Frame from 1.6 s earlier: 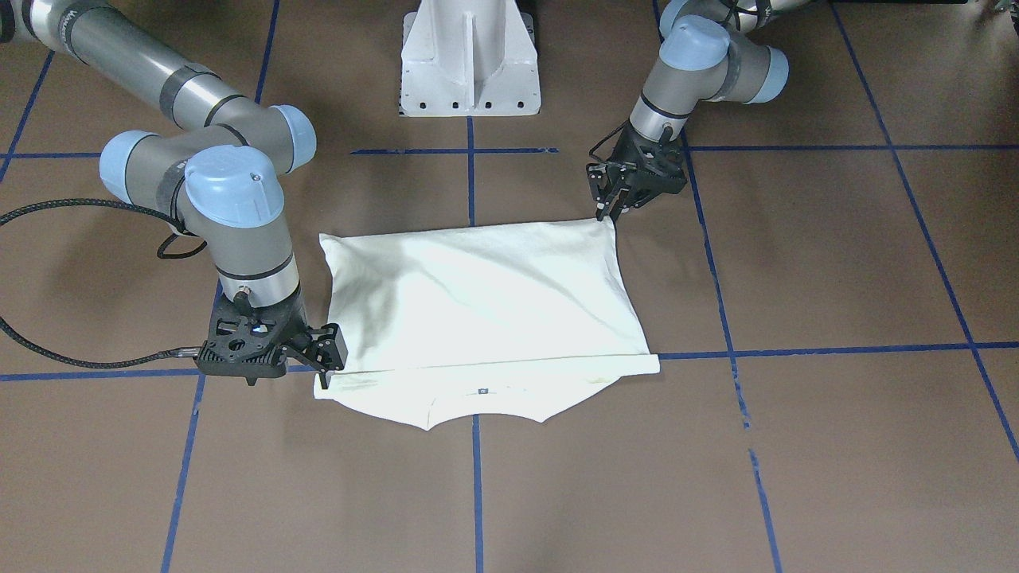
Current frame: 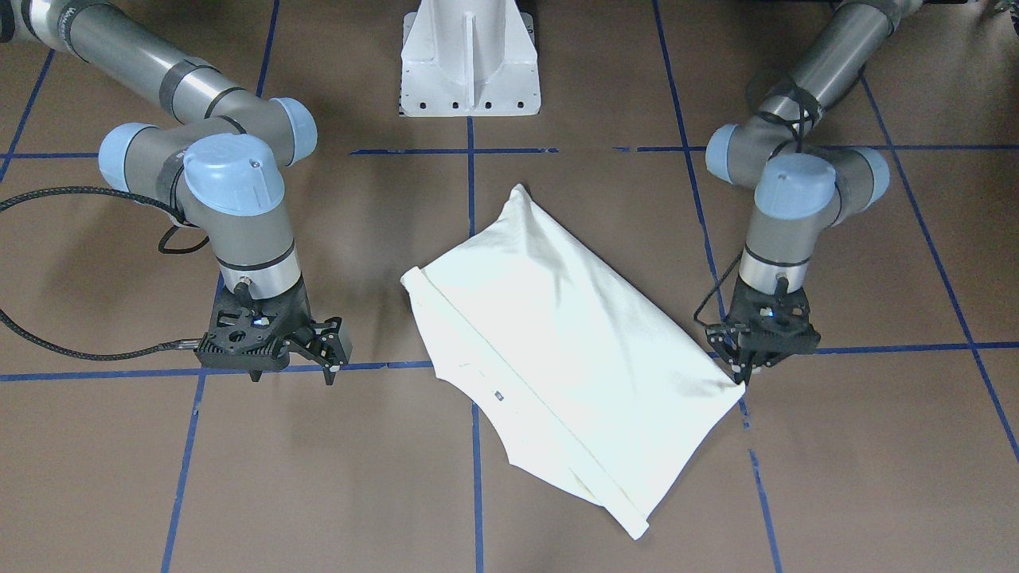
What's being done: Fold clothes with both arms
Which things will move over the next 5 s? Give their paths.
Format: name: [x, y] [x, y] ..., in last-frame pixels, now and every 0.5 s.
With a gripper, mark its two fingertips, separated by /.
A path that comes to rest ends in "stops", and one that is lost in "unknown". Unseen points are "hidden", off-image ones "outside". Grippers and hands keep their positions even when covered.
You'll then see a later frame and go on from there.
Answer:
white T-shirt: [570, 364] [575, 378] [579, 391] [584, 404] [584, 406] [584, 406] [584, 406] [573, 401] [547, 389] [522, 378] [504, 368]
robot's left gripper: [739, 378]/[737, 378] [732, 472]/[731, 472] [758, 510]/[742, 508] [796, 472]/[731, 455] [797, 452]/[731, 430] stops
robot's right gripper: [329, 381]/[262, 378] [331, 380]/[263, 377] [345, 372]/[277, 371] [410, 354]/[350, 348] [469, 346]/[432, 341] [475, 351]/[439, 345] [473, 349]/[441, 344] [475, 348]/[448, 344] [470, 346]/[468, 346] [435, 325]/[433, 325] [386, 277]/[383, 277]

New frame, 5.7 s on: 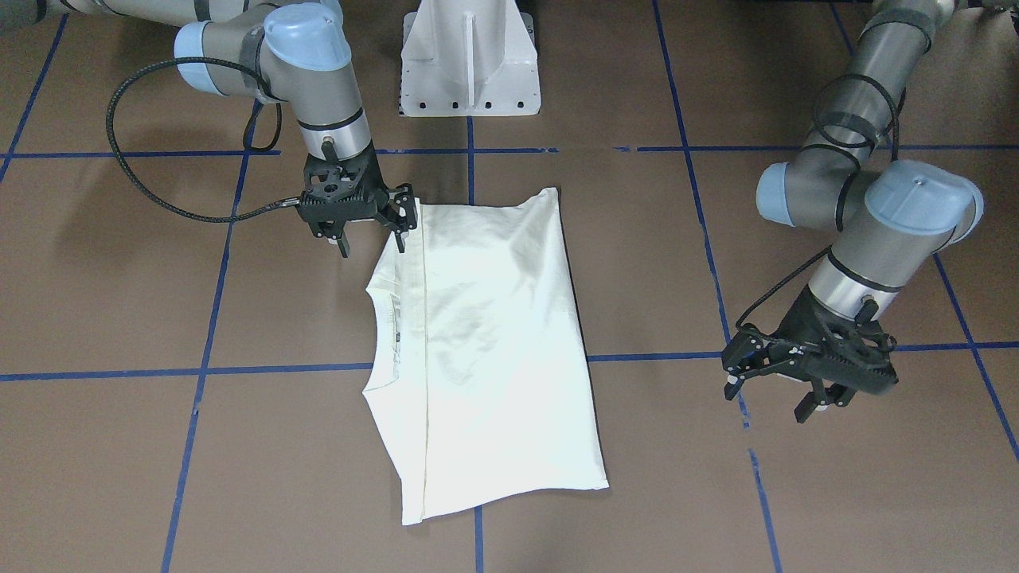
robot's left gripper: [794, 418]/[729, 397] [815, 352]/[751, 330] [834, 311]/[772, 290] [835, 309]/[774, 288] [835, 308]/[774, 287] [834, 307]/[772, 285] [834, 307]/[772, 285] [833, 307]/[771, 285] [832, 307]/[771, 285] [795, 279]/[737, 258] [677, 222]/[631, 211]
robot's right gripper: [400, 252]/[353, 256] [425, 231]/[365, 243] [433, 214]/[385, 226] [428, 198]/[397, 208] [425, 199]/[401, 207] [416, 204]/[410, 205] [410, 201]/[410, 201] [372, 199]/[372, 199] [387, 189]/[363, 192] [409, 182]/[351, 192] [414, 185]/[361, 187]

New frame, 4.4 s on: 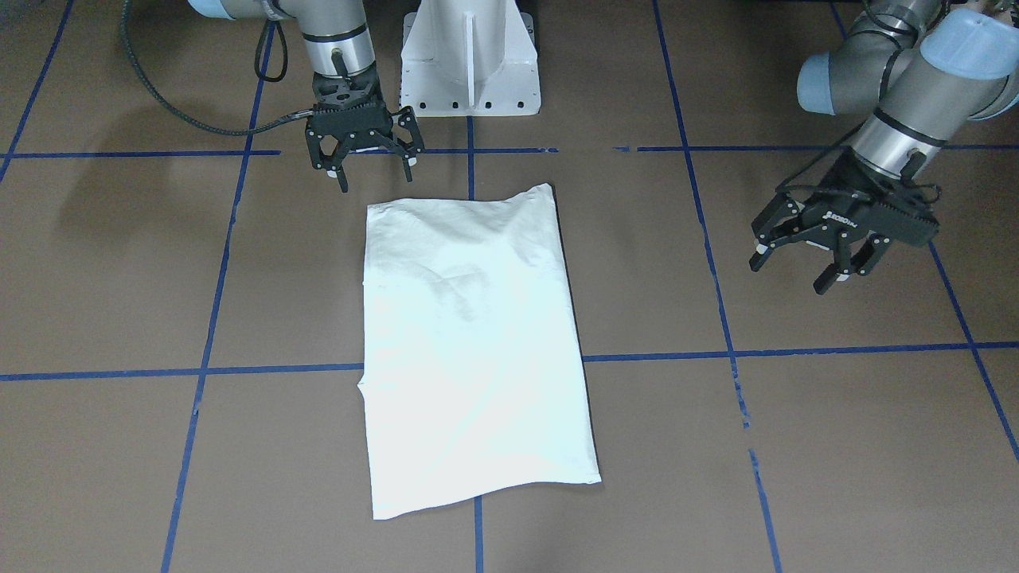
robot's left gripper: [811, 290]/[751, 269] [699, 230]/[651, 216] [603, 197]/[573, 196] [560, 197]/[533, 198] [558, 200]/[530, 202] [555, 202]/[533, 204] [550, 200]/[532, 201] [539, 201]/[538, 202] stops
robot's right gripper: [406, 183]/[352, 192] [415, 184]/[360, 188] [412, 188]/[362, 187] [411, 190]/[361, 189] [410, 190]/[361, 189] [409, 191]/[360, 189] [409, 192]/[359, 190] [408, 198]/[361, 193] [408, 195]/[373, 179] [408, 209]/[381, 193] [411, 225]/[386, 210]

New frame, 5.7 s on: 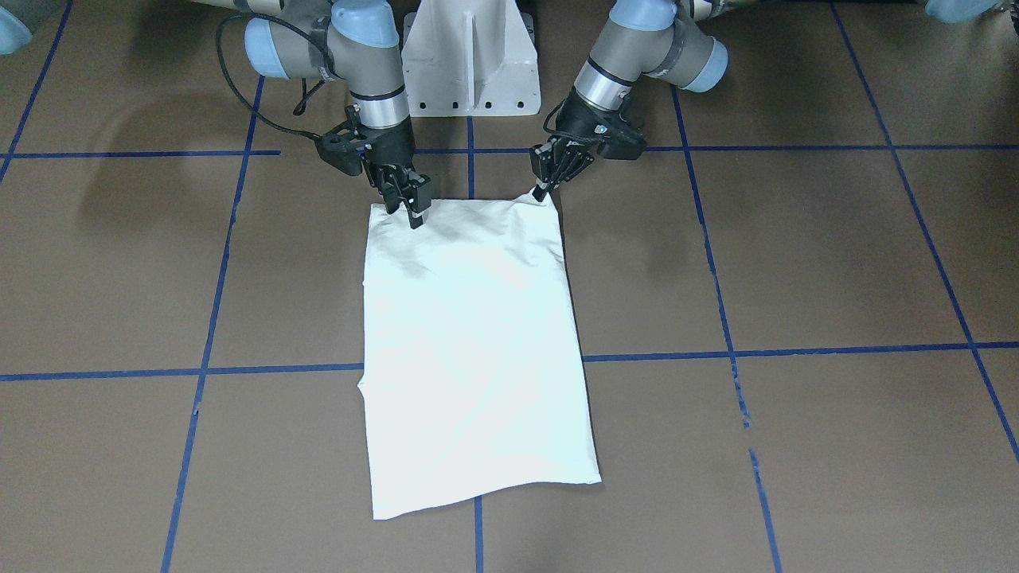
white T-shirt: [473, 352] [473, 345] [473, 337] [473, 330] [471, 308] [469, 283] [468, 272] [468, 290] [468, 306] [469, 316] [470, 327]
robot's left gripper: [539, 200]/[538, 200] [538, 200]/[537, 200] [537, 200]/[536, 200] [534, 174]/[533, 174] [544, 100]/[543, 100] [542, 124]/[541, 123] [548, 188]/[546, 188] [548, 252]/[546, 253] [545, 289]/[543, 289] [546, 308]/[544, 308] [547, 312]/[546, 313]
robot's right gripper: [417, 228]/[394, 214] [417, 229]/[397, 216] [410, 224]/[409, 224] [415, 196]/[414, 196] [401, 120]/[400, 120] [396, 137]/[396, 137] [398, 192]/[397, 192] [402, 243]/[402, 243] [411, 290]/[410, 290] [400, 319]/[399, 319] [404, 342]/[403, 341]

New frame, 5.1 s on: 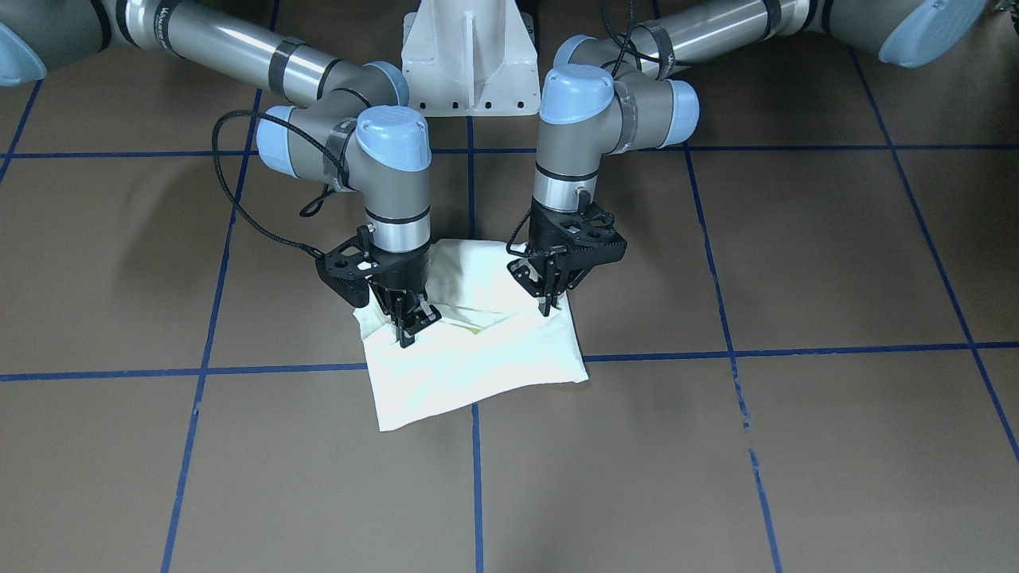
white T-shirt: [470, 329] [470, 332] [470, 334] [470, 334] [470, 334] [470, 334] [468, 337] [465, 342] [462, 347] stops
robot's left gripper: [547, 313]/[546, 314] [546, 321]/[544, 321] [571, 324]/[534, 327] [607, 326]/[551, 322] [610, 327]/[554, 322] [610, 327]/[554, 322] [610, 326]/[553, 321] [609, 324]/[553, 320] [609, 324]/[553, 320] [610, 324]/[554, 319] [592, 309]/[538, 305]
robot's right gripper: [406, 346]/[406, 345] [405, 356]/[404, 355] [413, 372]/[387, 356] [440, 334]/[387, 317] [434, 343]/[384, 326] [424, 351]/[389, 336] [425, 352]/[401, 341] [411, 362]/[410, 362] [406, 395]/[405, 394] [407, 413]/[389, 402] [423, 427]/[366, 404]

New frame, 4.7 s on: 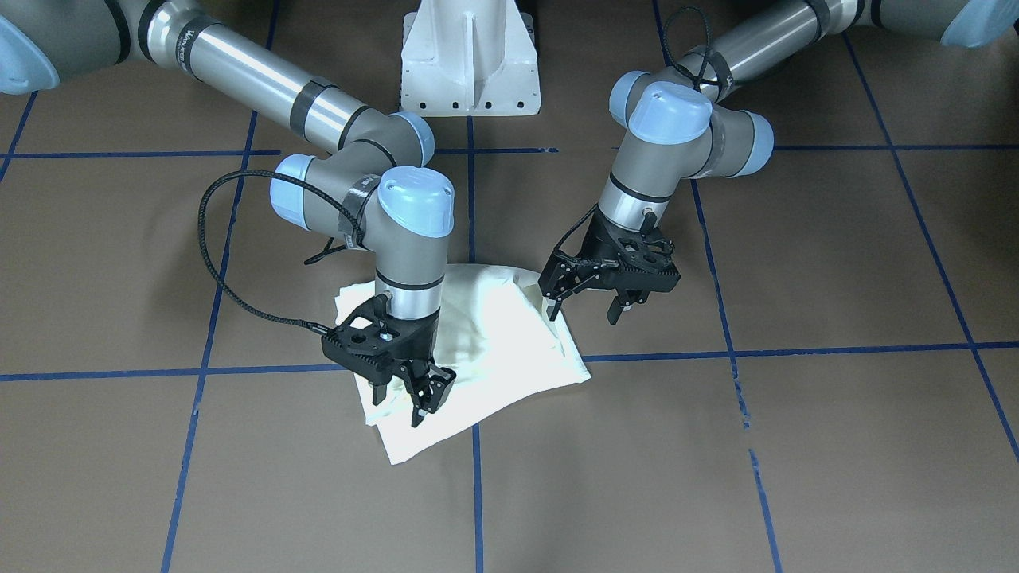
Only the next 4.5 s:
robot's left gripper: [607, 322]/[552, 317] [577, 298]/[523, 292] [546, 274]/[497, 256] [537, 276]/[490, 253] [539, 286]/[492, 262] [545, 295]/[498, 270] [537, 288]/[490, 253] [536, 294]/[491, 260] [519, 294]/[491, 272] [508, 287]/[506, 285]
robot's right gripper: [414, 423]/[382, 405] [421, 420]/[358, 399] [412, 407]/[348, 390] [406, 408]/[343, 391] [403, 408]/[340, 391] [400, 409]/[337, 391] stops

